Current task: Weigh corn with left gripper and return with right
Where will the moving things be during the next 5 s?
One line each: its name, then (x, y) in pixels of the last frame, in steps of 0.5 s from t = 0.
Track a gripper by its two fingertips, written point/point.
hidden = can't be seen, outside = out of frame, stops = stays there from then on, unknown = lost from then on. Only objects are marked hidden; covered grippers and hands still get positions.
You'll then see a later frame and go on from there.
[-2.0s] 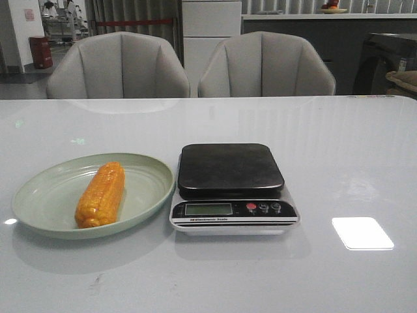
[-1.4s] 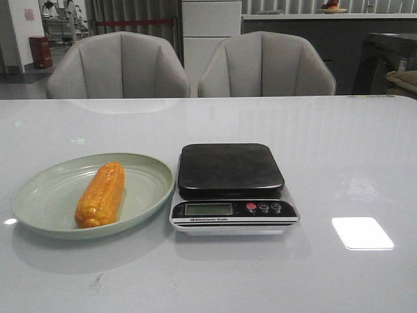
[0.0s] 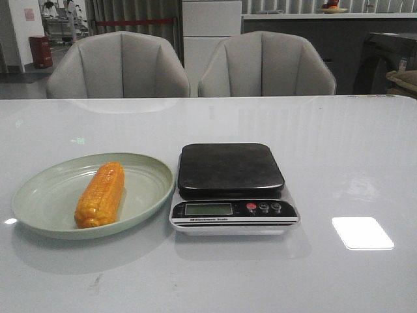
orange corn cob: (100, 195) (100, 195) (100, 195) (99, 196) (127, 170) (181, 139) (209, 155) (220, 161) stops
robot's left gripper: outside outside (35, 146)/(90, 148) (84, 197)/(129, 200) (117, 187)/(139, 188) (205, 156)/(228, 155) (219, 164)/(260, 162) (184, 107)/(228, 102) (68, 90)/(117, 85) outside outside

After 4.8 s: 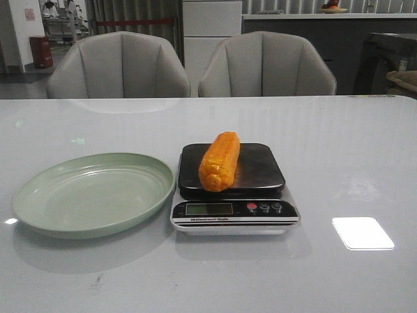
orange corn cob: (220, 161) (220, 161) (220, 161) (220, 161) (220, 161) (220, 161) (219, 161) (141, 157) (92, 179) (87, 196) (88, 196)
robot's right gripper: outside outside outside outside (238, 49)/(292, 59) (191, 116)/(238, 121) (198, 176)/(241, 182) (125, 144)/(162, 151) (62, 201)/(108, 206) (97, 132)/(152, 137) (194, 27)/(251, 33)

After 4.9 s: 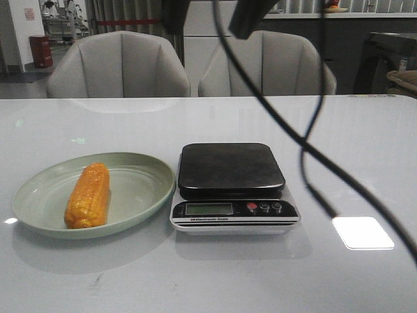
robot's right gripper: (177, 39)/(233, 43) outside outside outside outside outside outside outside outside outside outside

